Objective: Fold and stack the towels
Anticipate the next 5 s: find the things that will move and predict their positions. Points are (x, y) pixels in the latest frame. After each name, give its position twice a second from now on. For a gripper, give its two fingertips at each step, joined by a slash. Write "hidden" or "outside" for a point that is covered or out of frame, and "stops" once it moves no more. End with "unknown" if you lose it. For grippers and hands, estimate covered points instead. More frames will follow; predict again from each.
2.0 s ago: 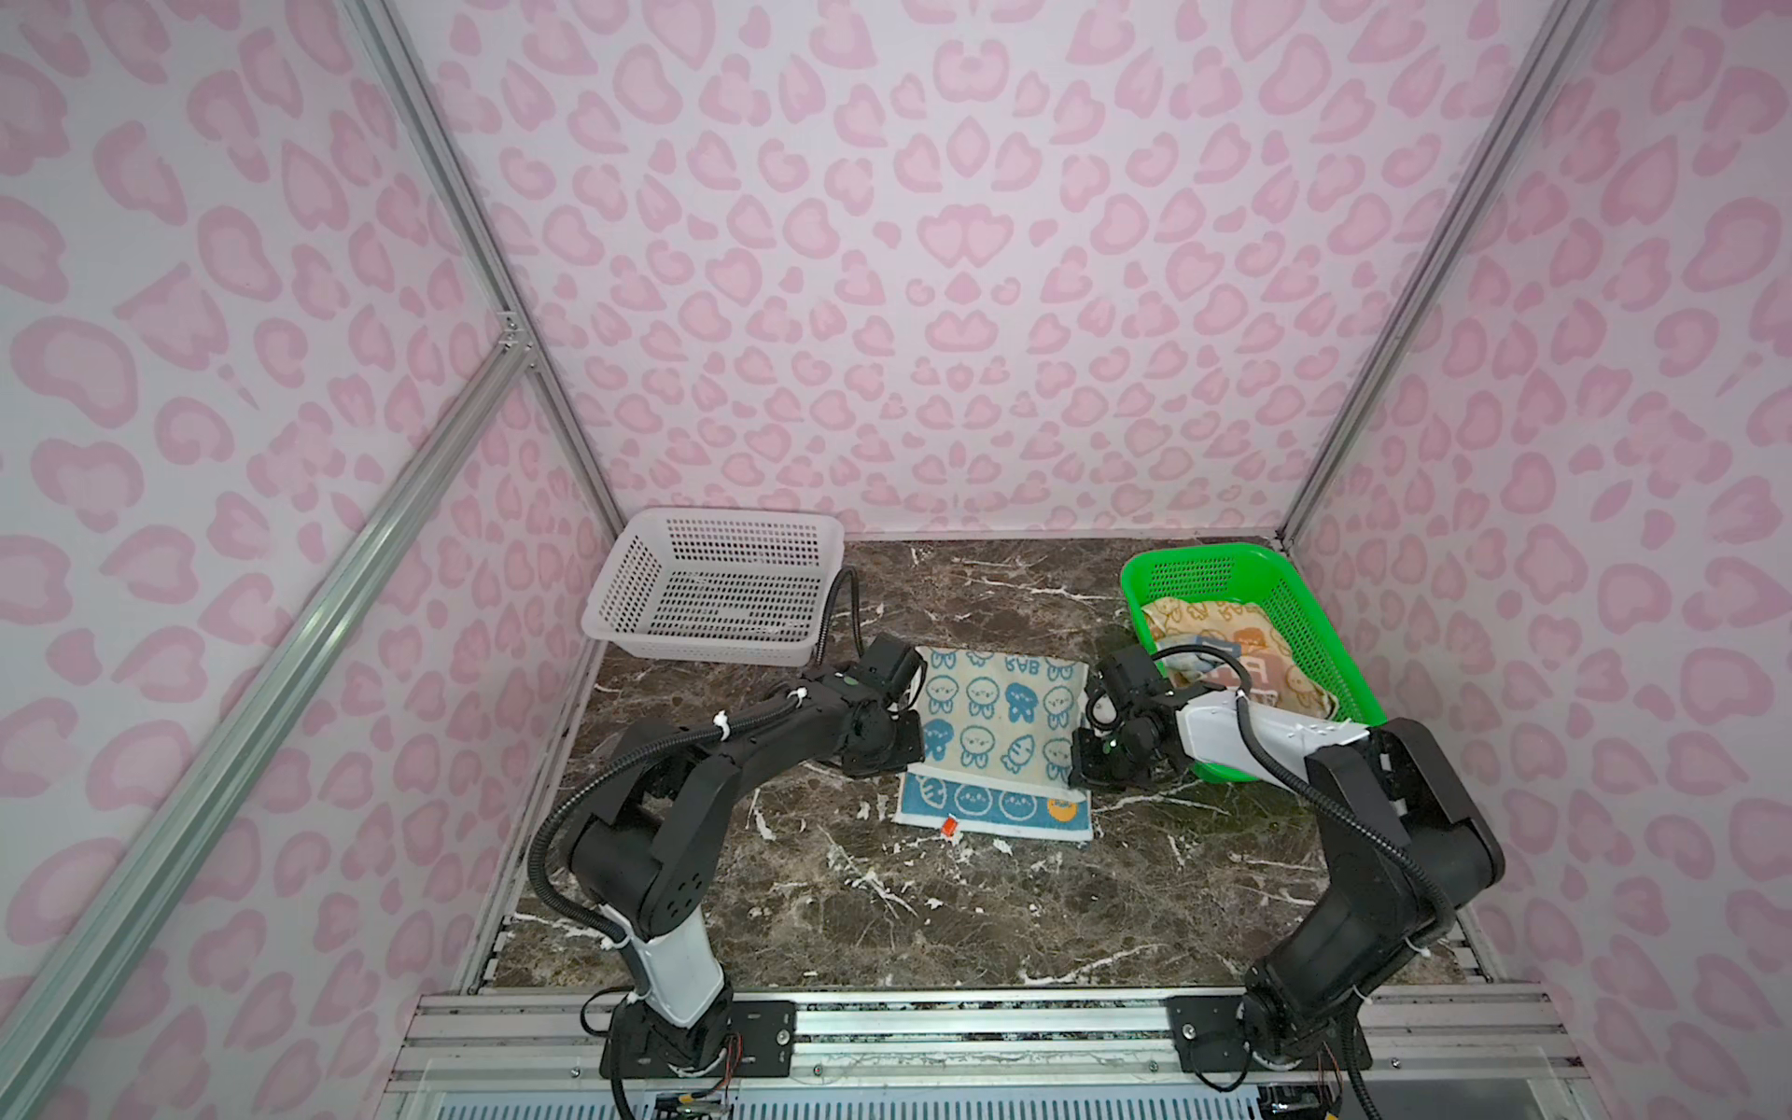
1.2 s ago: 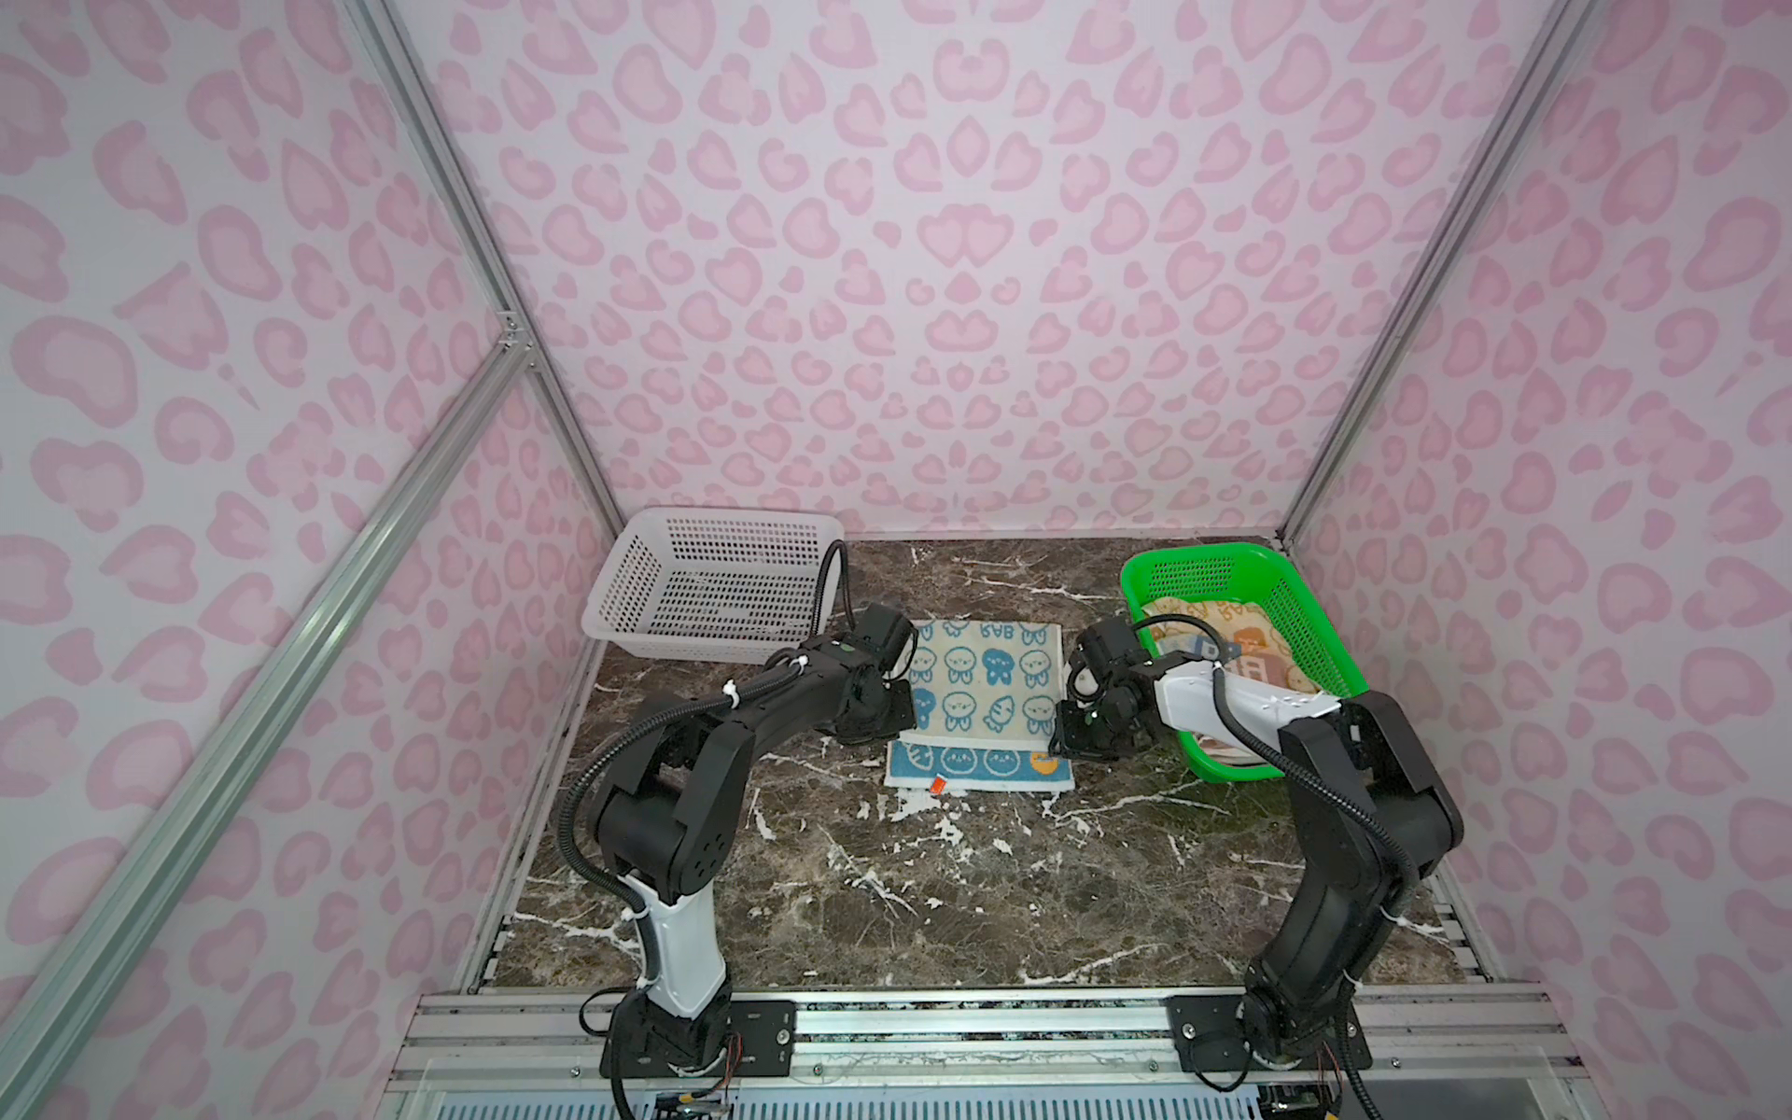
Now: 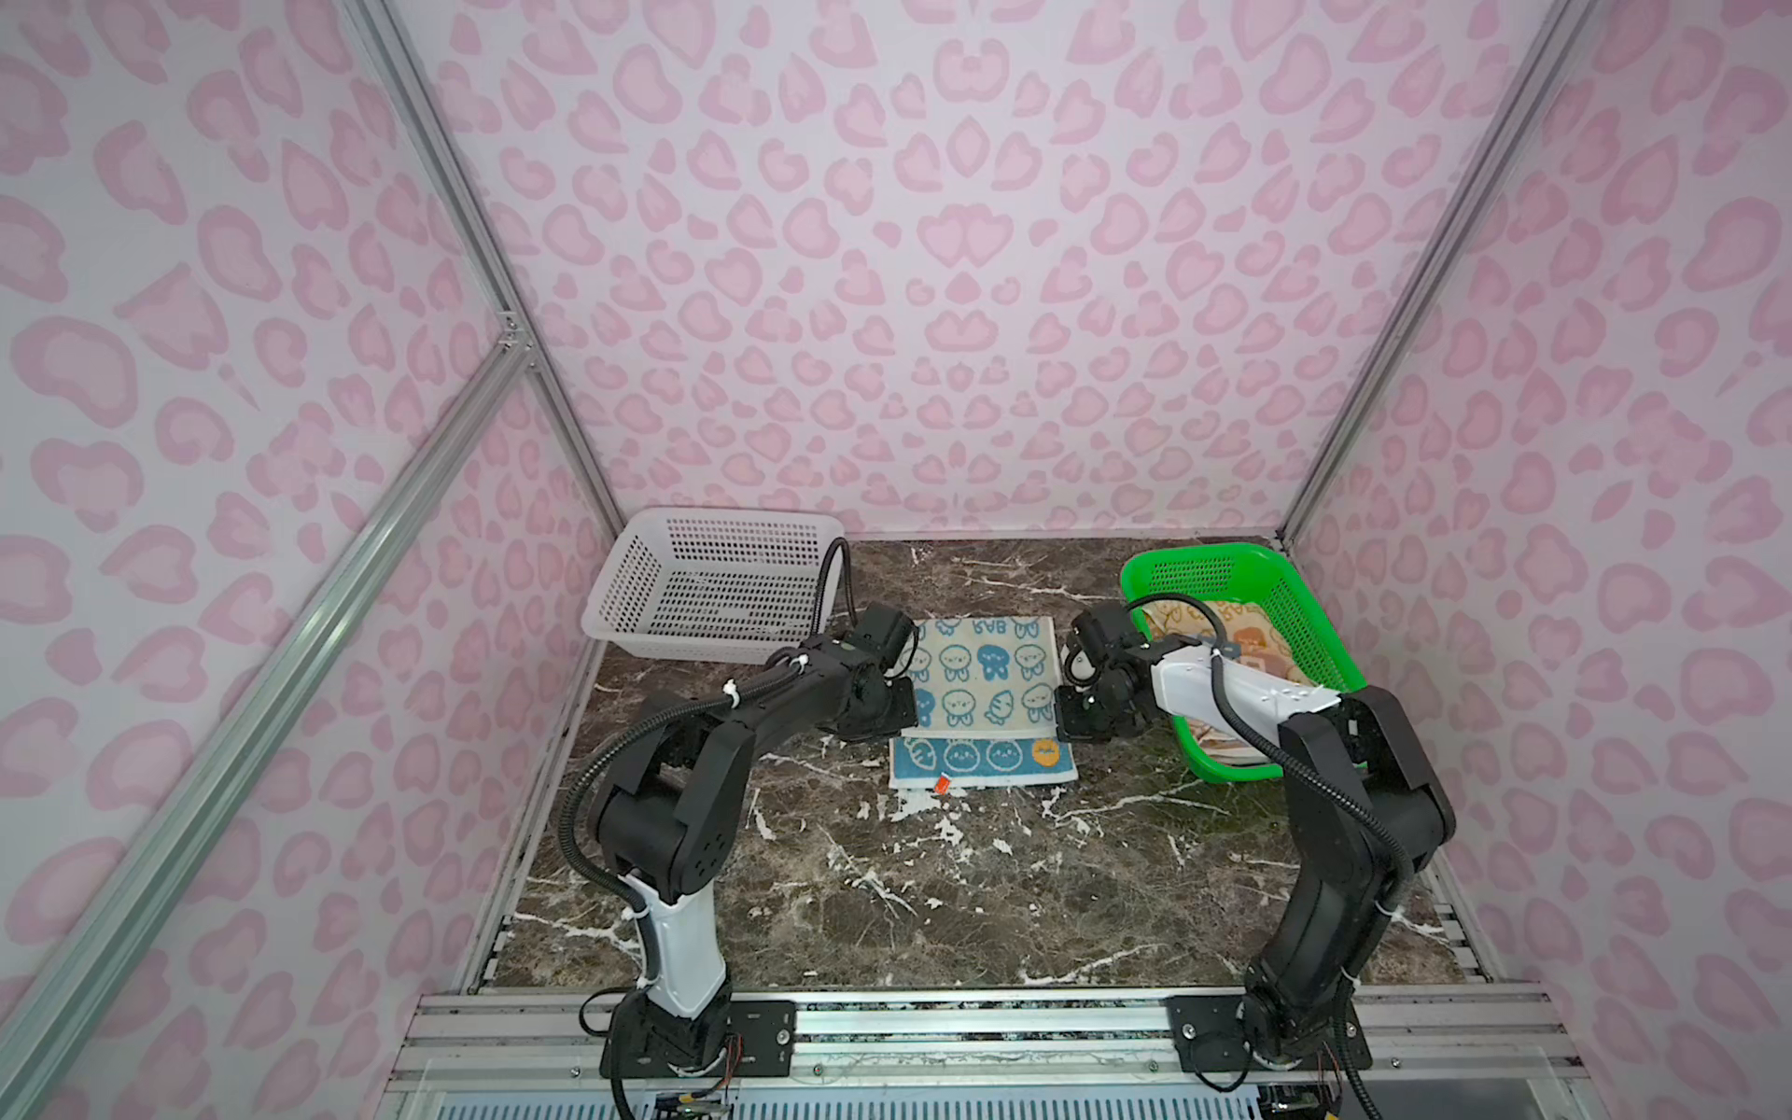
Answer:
robot's left gripper: (893, 727)/(895, 727) (887, 725)/(889, 725) (890, 774)/(892, 773) (877, 709)/(879, 709) (871, 726)/(873, 725) (885, 764)/(887, 763) (860, 743)/(925, 734) (880, 614)/(935, 589) (897, 630)/(944, 599) stops
robot's right gripper: (1062, 734)/(1064, 734) (1065, 736)/(1066, 736) (1065, 780)/(1066, 780) (1042, 705)/(1043, 705) (1058, 737)/(1059, 737) (1054, 771)/(1055, 771) (1044, 741)/(1073, 741) (1016, 613)/(1065, 634) (985, 593)/(1021, 620) (1006, 605)/(1046, 627) (1023, 620)/(1064, 626)

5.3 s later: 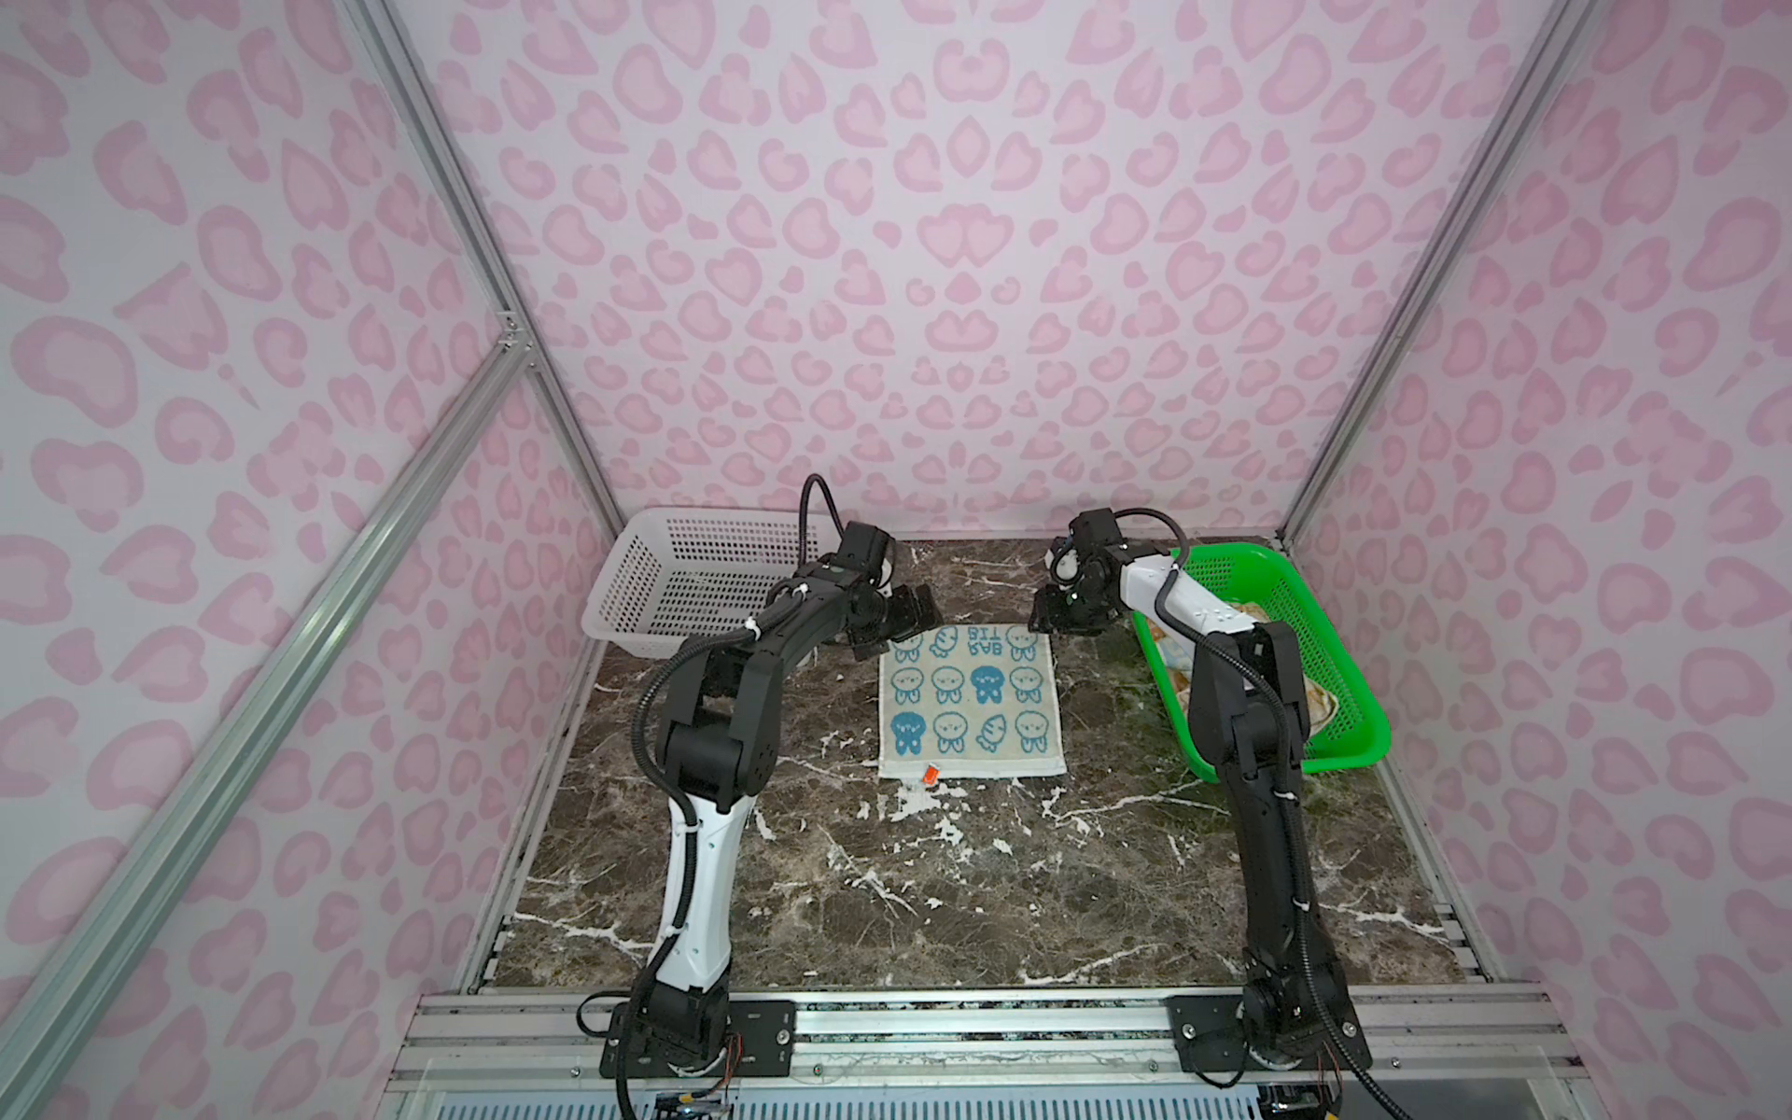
robot's left gripper: (892, 645)/(943, 622) (881, 634)/(934, 613) (870, 634)/(913, 624) (877, 634)/(900, 630) stops

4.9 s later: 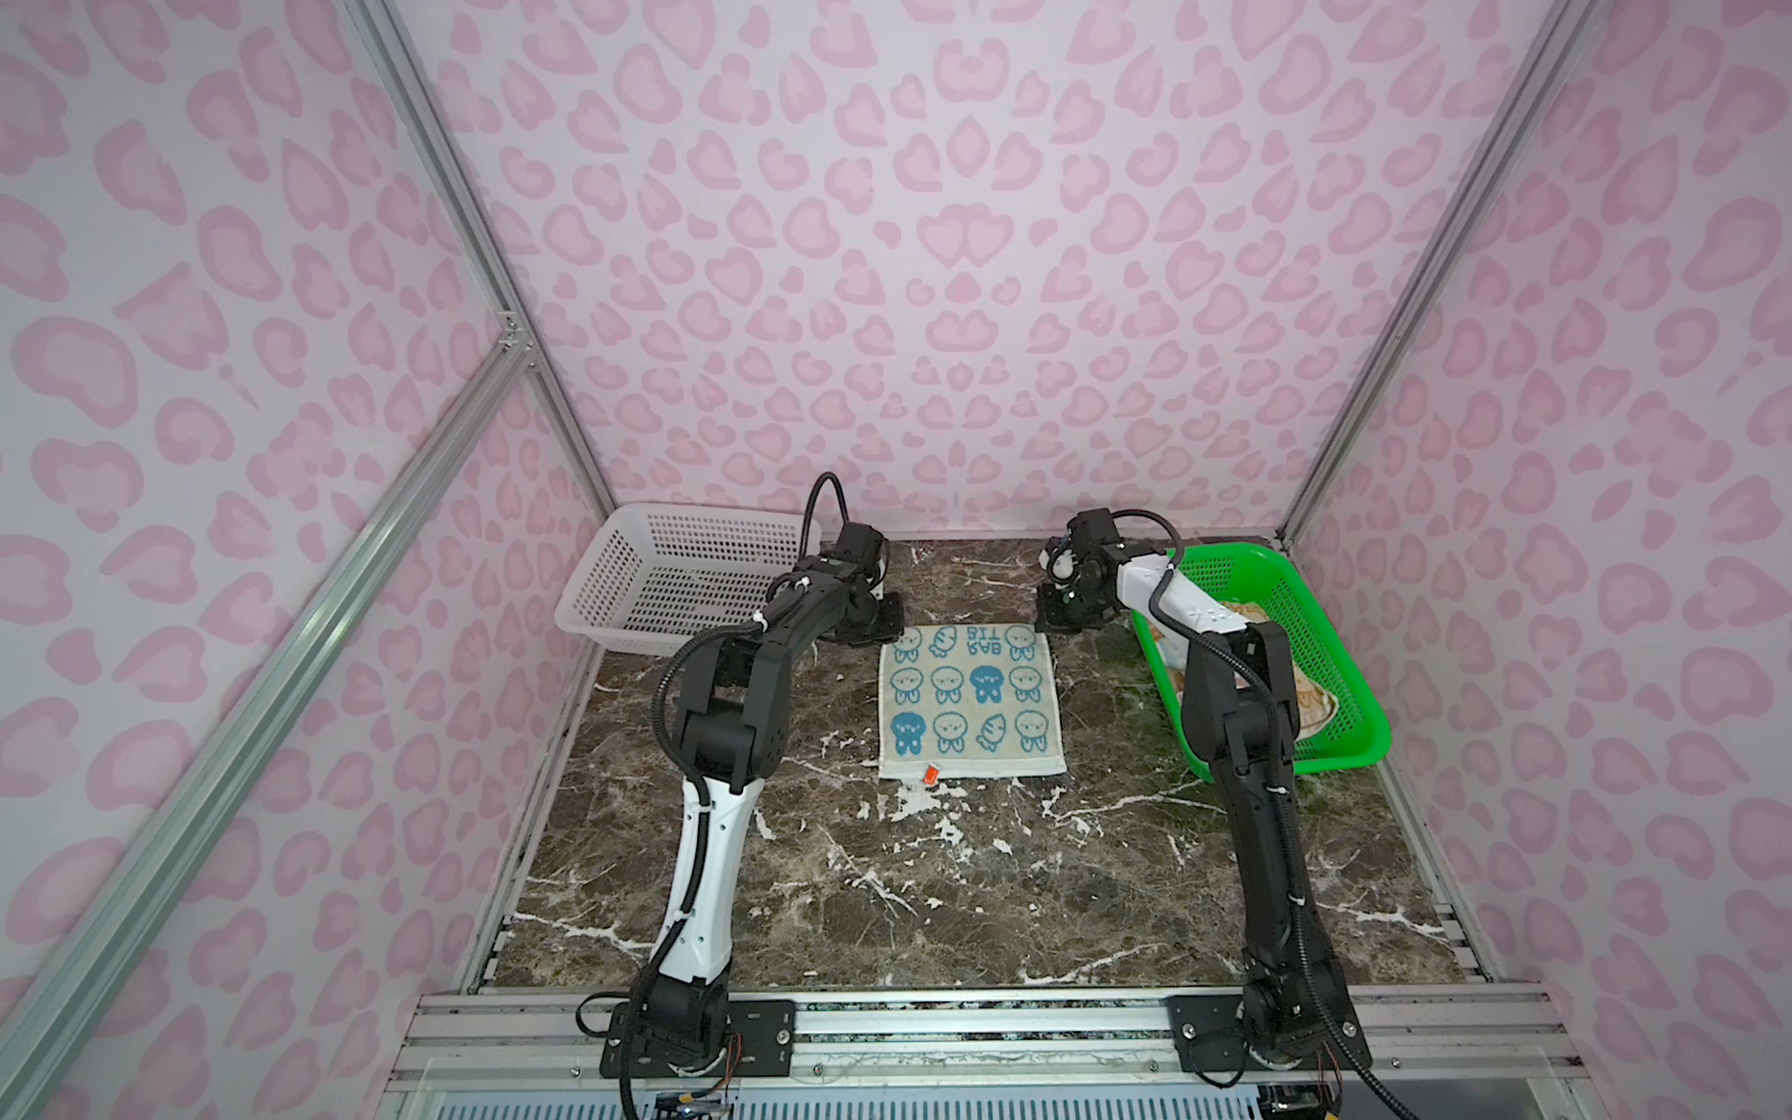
robot's left gripper: (885, 640)/(898, 637) (885, 636)/(887, 636) (881, 640)/(882, 640) (886, 652)/(888, 652) (878, 669)/(880, 669) (880, 668)/(881, 668) (860, 638)/(888, 632) (866, 631)/(902, 623) (868, 638)/(904, 631) stops
robot's right gripper: (1037, 630)/(1038, 630) (1039, 629)/(1040, 629) (1038, 640)/(1039, 640) (1050, 642)/(1051, 642) (1058, 664)/(1059, 664) (1053, 663)/(1054, 664) (1037, 630)/(1038, 630) (1033, 630)/(1059, 631) (1038, 640)/(1051, 640) stops

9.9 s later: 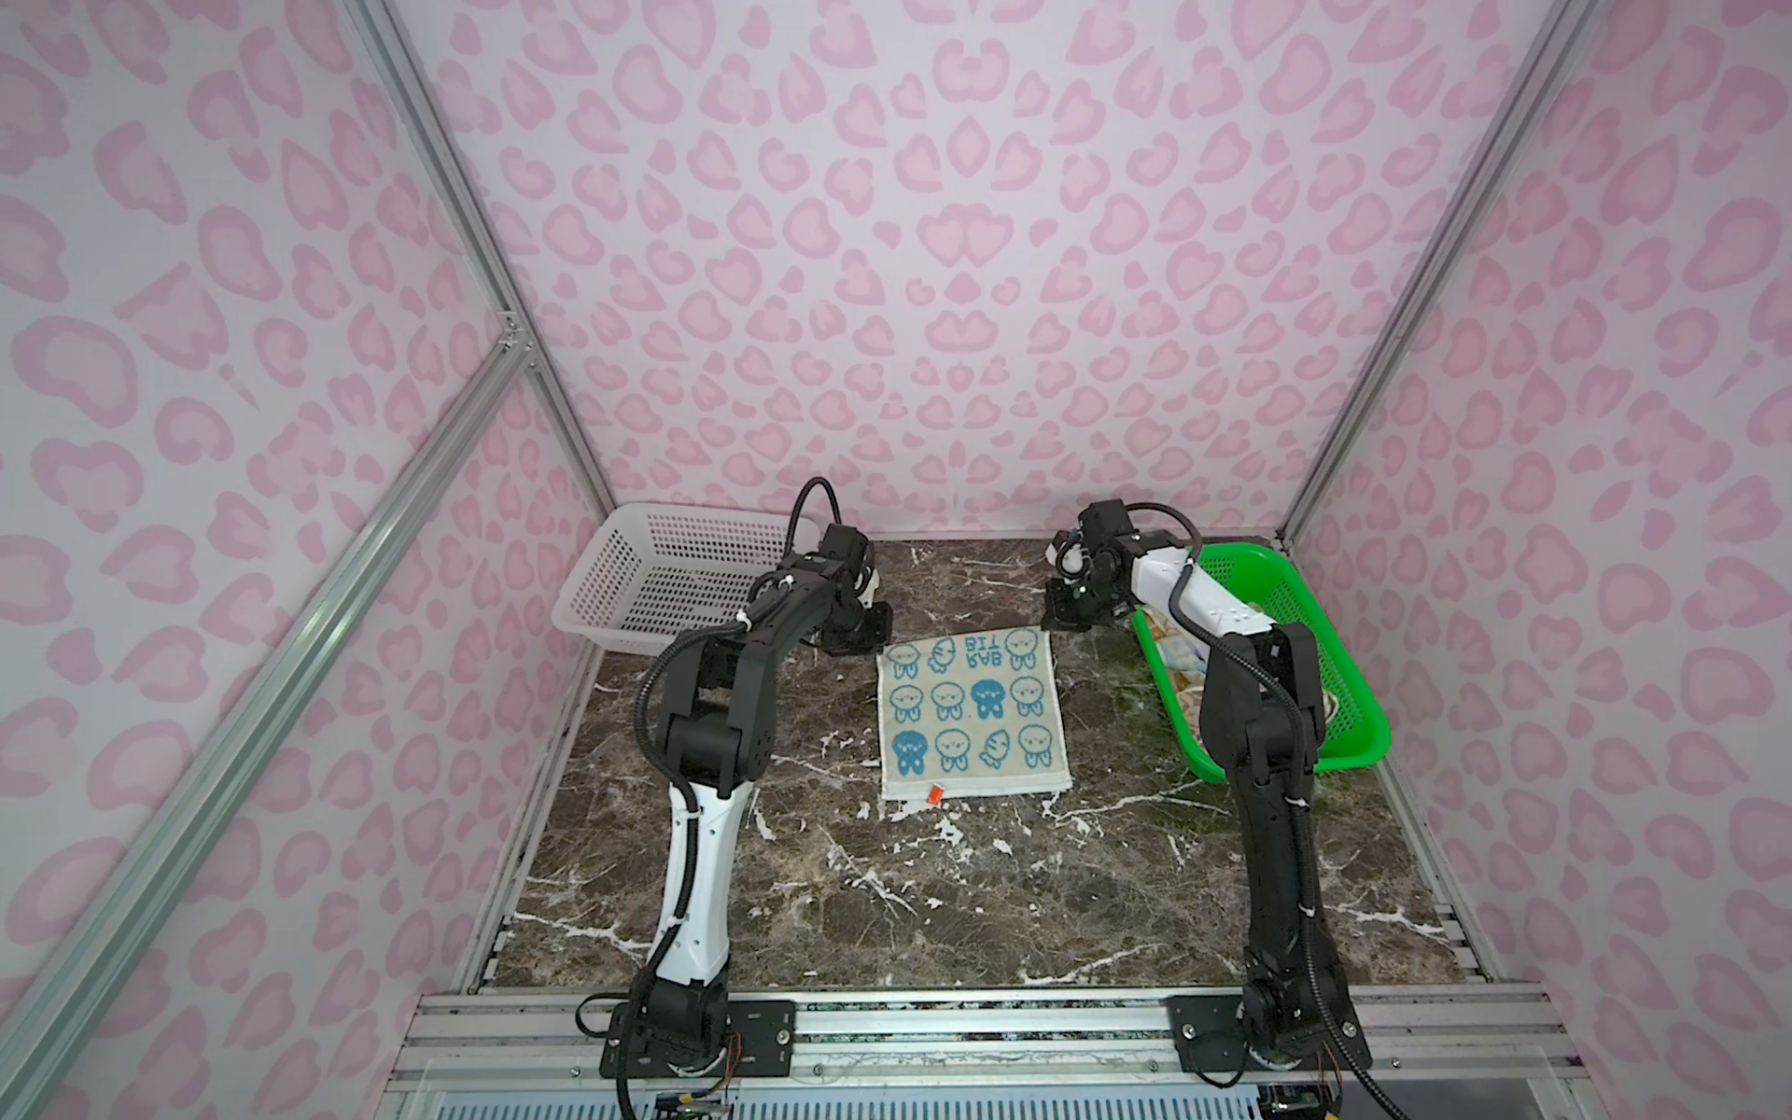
robot's left gripper: (880, 649)/(882, 649) (884, 648)/(885, 648) (878, 739)/(879, 739) (880, 692)/(882, 692) (874, 689)/(876, 689) (879, 713)/(880, 712) (882, 725)/(898, 722) (901, 697)/(946, 687) (907, 742)/(950, 726) (903, 726)/(947, 714) (889, 745)/(935, 733)
robot's right gripper: (1044, 625)/(1046, 625) (1058, 633)/(1059, 633) (1065, 731)/(1067, 731) (1053, 701)/(1054, 701) (1062, 682)/(1063, 682) (1067, 706)/(1068, 707) (1066, 714)/(1070, 715) (1024, 684)/(1066, 692) (1010, 719)/(1050, 732) (1028, 697)/(1071, 709) (1060, 732)/(1084, 741)

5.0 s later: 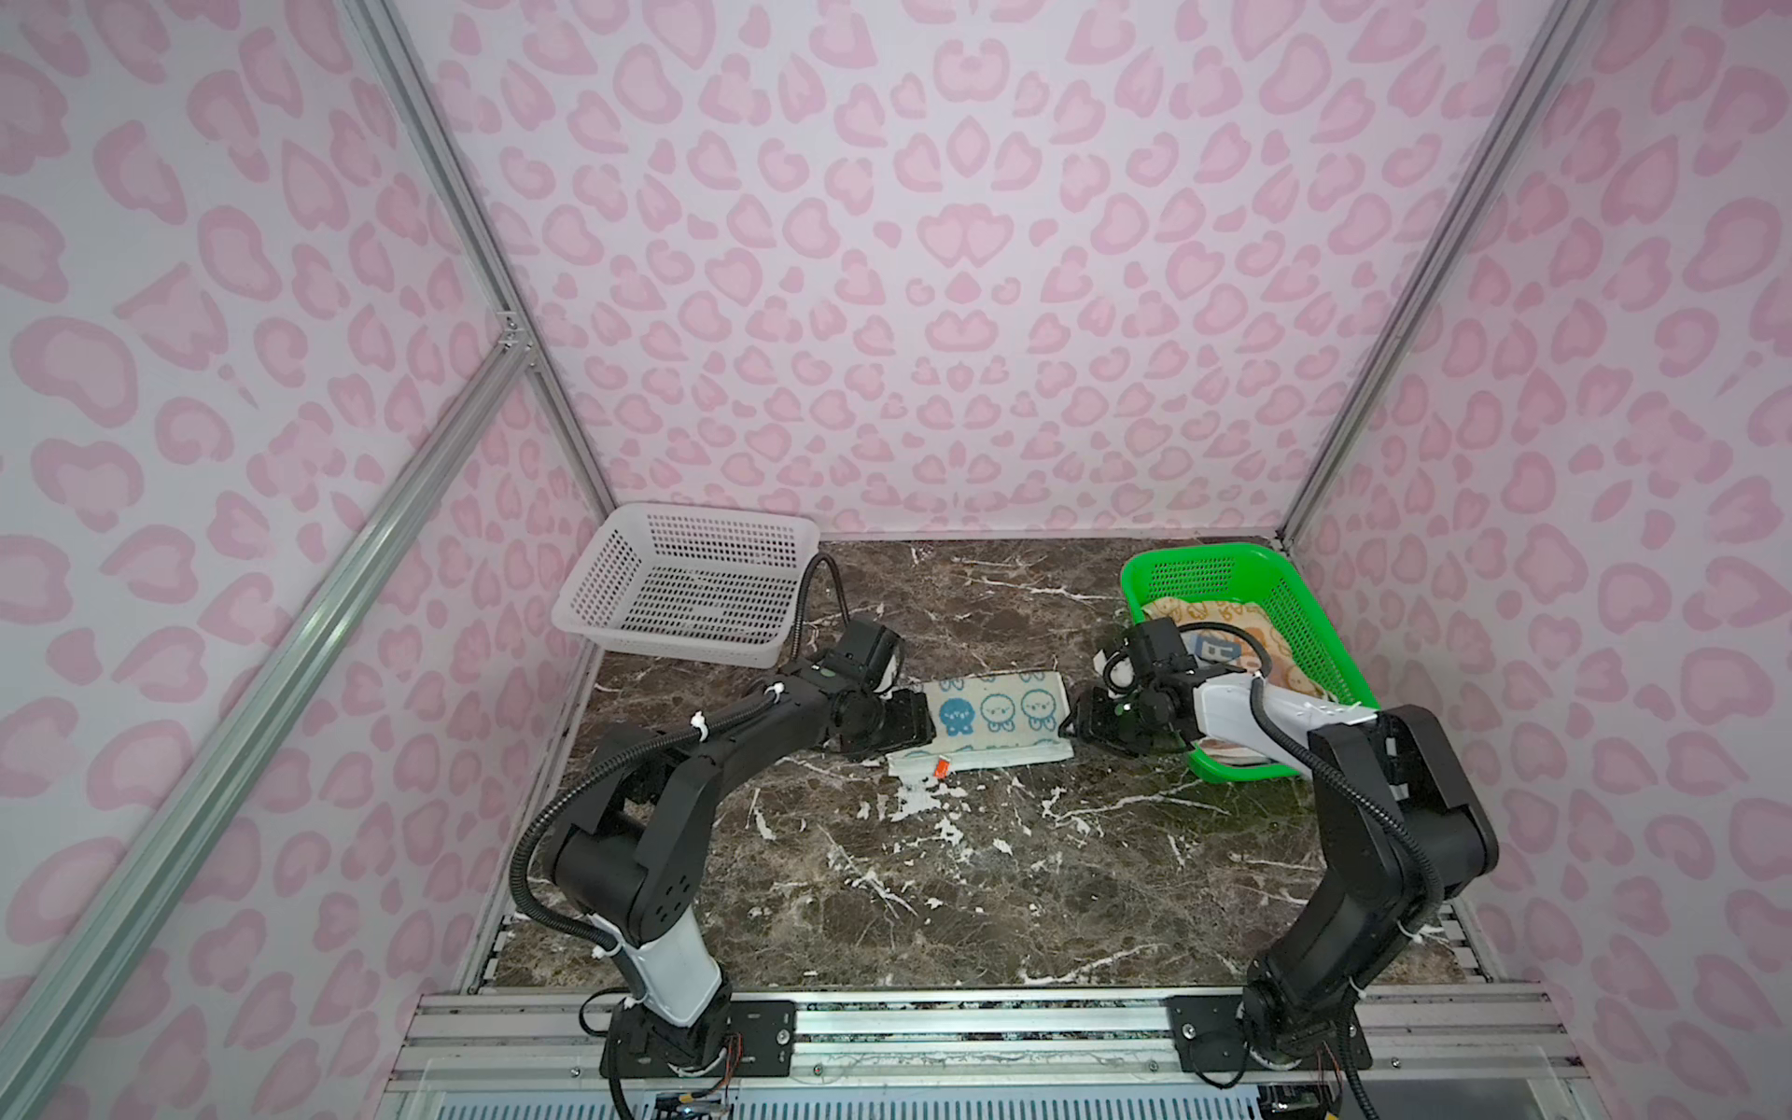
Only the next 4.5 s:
robot's left gripper: (889, 745)/(935, 733) (885, 754)/(926, 746) (888, 756)/(910, 752) (897, 745)/(900, 744) (893, 732)/(895, 732) (896, 764)/(898, 763) (889, 768)/(918, 762) (883, 718)/(931, 711) (894, 753)/(941, 742) (883, 748)/(932, 741)
robot's right gripper: (1060, 732)/(1084, 741) (1067, 733)/(1071, 734) (1065, 731)/(1066, 731) (1064, 724)/(1065, 724) (1066, 712)/(1068, 713) (1067, 744)/(1068, 745) (1060, 739)/(1077, 745) (1031, 692)/(1079, 706) (1019, 717)/(1065, 734) (1022, 716)/(1070, 732)

